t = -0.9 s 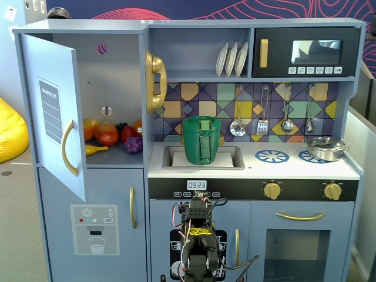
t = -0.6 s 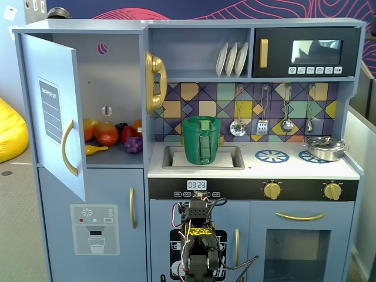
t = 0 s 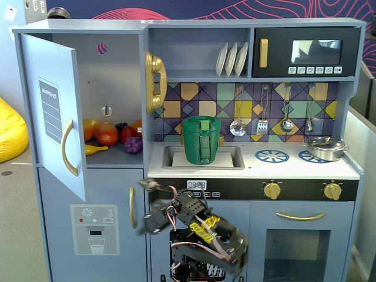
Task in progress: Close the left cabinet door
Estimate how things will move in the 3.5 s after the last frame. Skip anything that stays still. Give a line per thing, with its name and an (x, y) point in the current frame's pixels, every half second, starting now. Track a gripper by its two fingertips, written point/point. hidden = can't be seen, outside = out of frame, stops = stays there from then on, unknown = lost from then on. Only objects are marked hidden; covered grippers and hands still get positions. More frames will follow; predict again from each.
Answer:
blue cabinet door with shopping list: (54, 110) (54, 110) (54, 110) (63, 108) (77, 103) (85, 100) stops
black robot gripper: (142, 227)/(139, 234) (46, 226)/(45, 235) (23, 201)/(21, 209) (48, 187)/(45, 195) (90, 168)/(85, 174) (131, 169)/(125, 173) (168, 198)/(166, 204) (199, 221)/(199, 228)

